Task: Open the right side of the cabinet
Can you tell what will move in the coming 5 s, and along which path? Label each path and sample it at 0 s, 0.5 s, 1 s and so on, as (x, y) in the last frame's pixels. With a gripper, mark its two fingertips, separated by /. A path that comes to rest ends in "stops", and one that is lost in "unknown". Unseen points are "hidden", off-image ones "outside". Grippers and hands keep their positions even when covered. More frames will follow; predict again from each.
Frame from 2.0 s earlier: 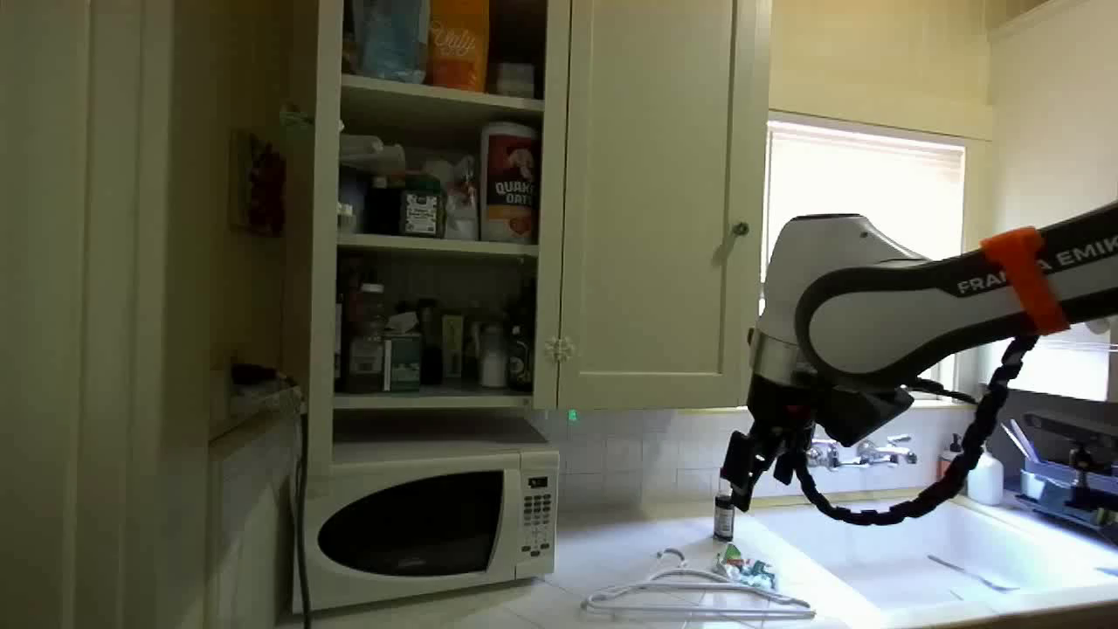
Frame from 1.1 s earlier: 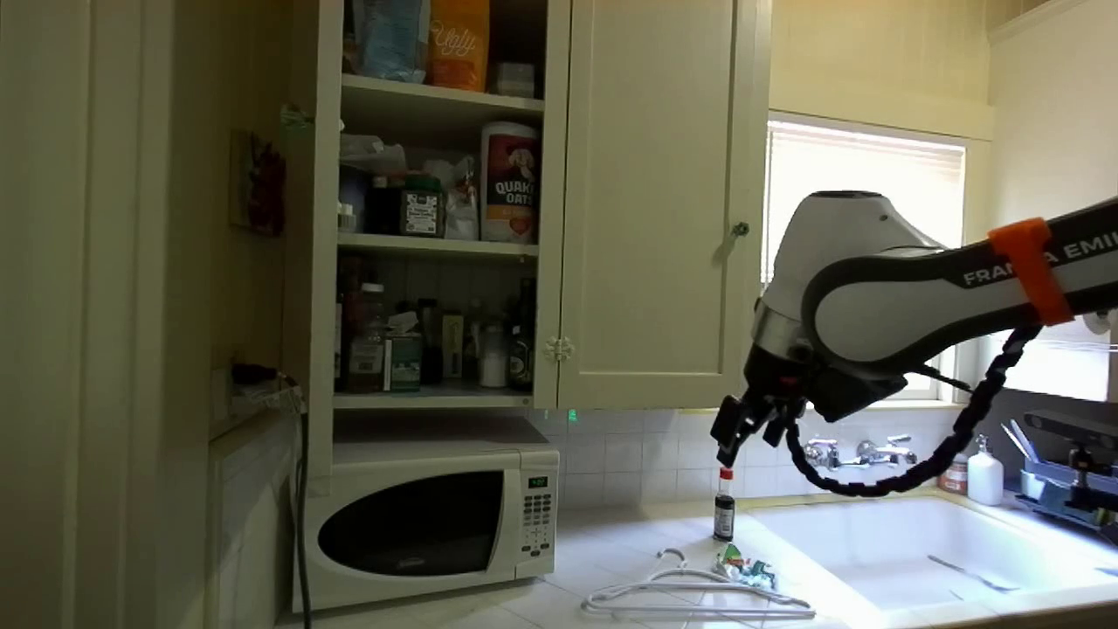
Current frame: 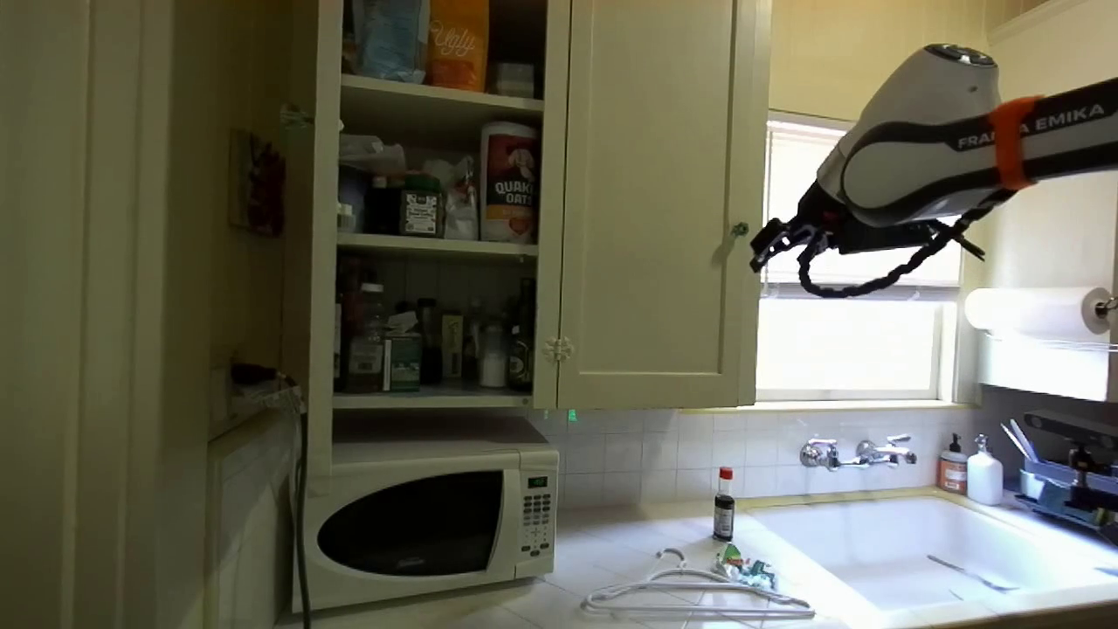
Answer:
gripper: (799, 263)/(757, 269) (774, 222)/(735, 223) (766, 220)/(727, 218) (794, 233)/(752, 229) (787, 225)/(746, 221) (773, 222)/(733, 217) (764, 226)/(728, 223) (749, 238)/(731, 236) (750, 240)/(737, 238) (765, 234)/(751, 234) (778, 225)/(765, 226)

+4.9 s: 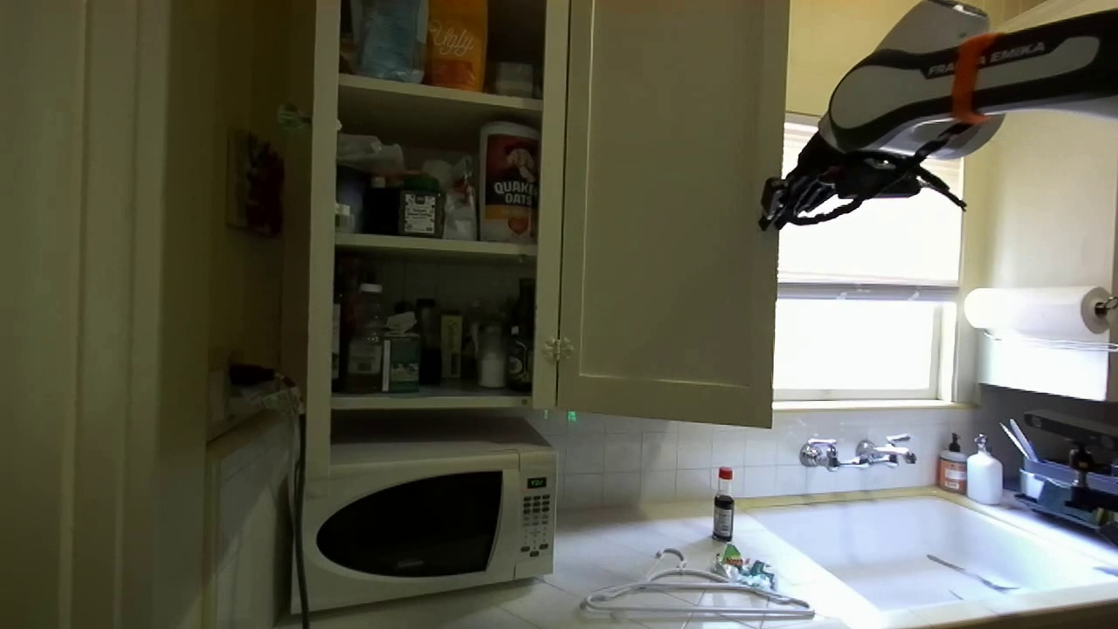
cream cabinet door with green knob: (673, 208) (669, 214) (646, 220) (621, 224) stops
gripper: (776, 227)/(764, 228) (739, 231)/(728, 233) (744, 247)/(729, 257) (822, 241)/(793, 258) (819, 260)/(776, 280) (808, 292)/(780, 322) (772, 314)/(755, 343) (758, 317)/(754, 350) (733, 333)/(740, 366) (679, 348)/(688, 380) (669, 356)/(676, 386)

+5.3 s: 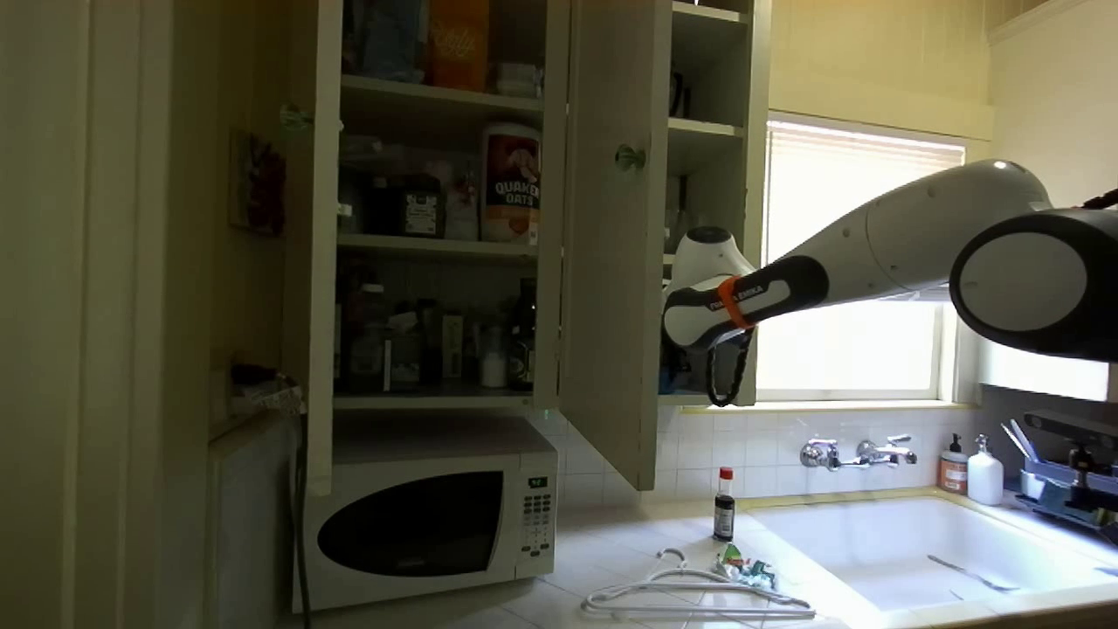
blue plastic bowl: (659, 381) (659, 379) (654, 369) (660, 370) (733, 445) (747, 476) (737, 488) (731, 507) (725, 526) (712, 552) (702, 570)
gripper: (667, 367)/(672, 388) (669, 382)/(670, 385) (670, 369)/(670, 370) (680, 376)/(681, 377) (754, 462)/(755, 463) (757, 486)/(757, 487) (740, 517)/(740, 519) (729, 552)/(729, 553) (726, 541)/(725, 543) (713, 563)/(712, 564) (696, 583)/(696, 584)

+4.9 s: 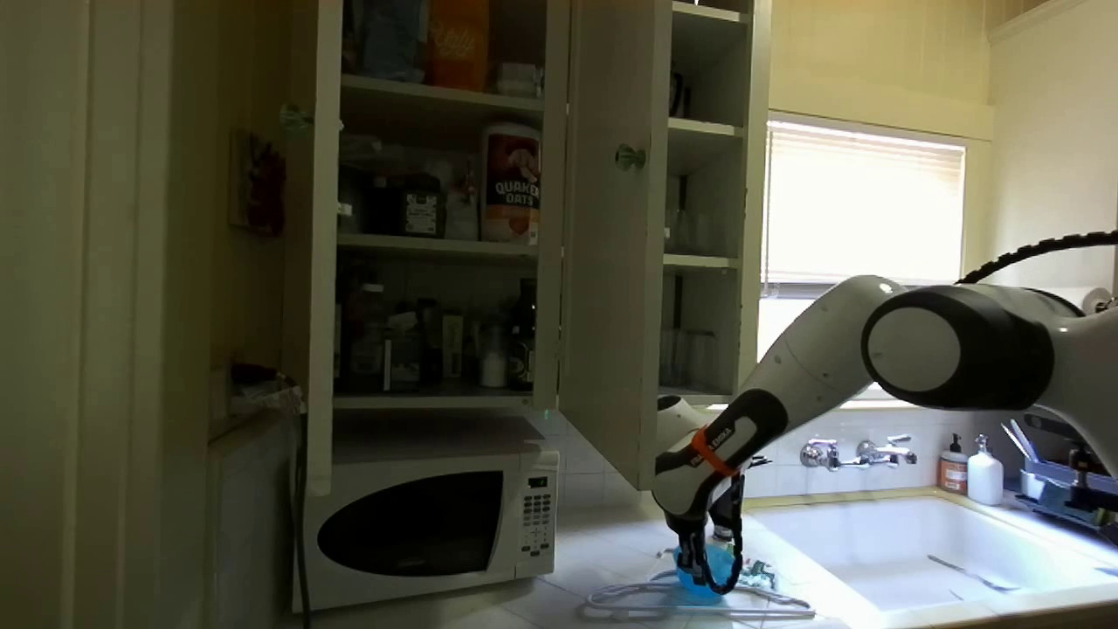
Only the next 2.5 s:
gripper: (702, 580)/(702, 581) (693, 581)/(690, 597) (708, 542)/(691, 577) (762, 523)/(733, 552) (804, 535)/(770, 562) (829, 585)/(804, 627)

